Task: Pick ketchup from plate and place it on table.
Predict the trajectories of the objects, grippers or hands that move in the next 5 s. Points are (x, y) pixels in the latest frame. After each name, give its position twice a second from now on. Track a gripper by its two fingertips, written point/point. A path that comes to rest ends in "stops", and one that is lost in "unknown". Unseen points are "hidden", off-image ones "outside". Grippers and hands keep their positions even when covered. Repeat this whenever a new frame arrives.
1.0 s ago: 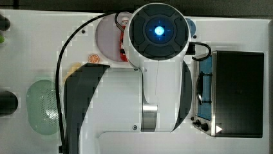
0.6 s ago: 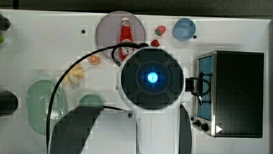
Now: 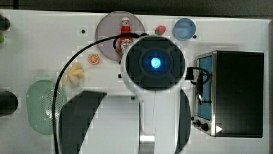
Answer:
red ketchup bottle: (126, 41) (126, 41) (126, 41) (126, 41) (126, 41) (126, 41) hidden hidden hidden hidden (149, 51)
gripper: (153, 90)/(131, 70) (149, 75)/(129, 59) (146, 66)/(126, 56) (143, 56)/(124, 51) (144, 50)/(126, 47) (142, 46)/(124, 43) (136, 42)/(120, 41) (134, 41)/(122, 40) (138, 48)/(125, 46) (154, 52)/(137, 48) (157, 70)/(142, 65)

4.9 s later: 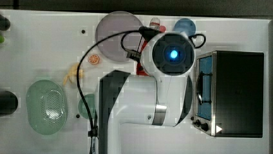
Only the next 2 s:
red ketchup bottle: (149, 51) hidden (143, 91) (143, 91) hidden
gripper: (158, 65)/(142, 60) (151, 95)/(139, 91) (149, 96)/(137, 92) (154, 82)/(136, 76) (153, 66)/(131, 54)

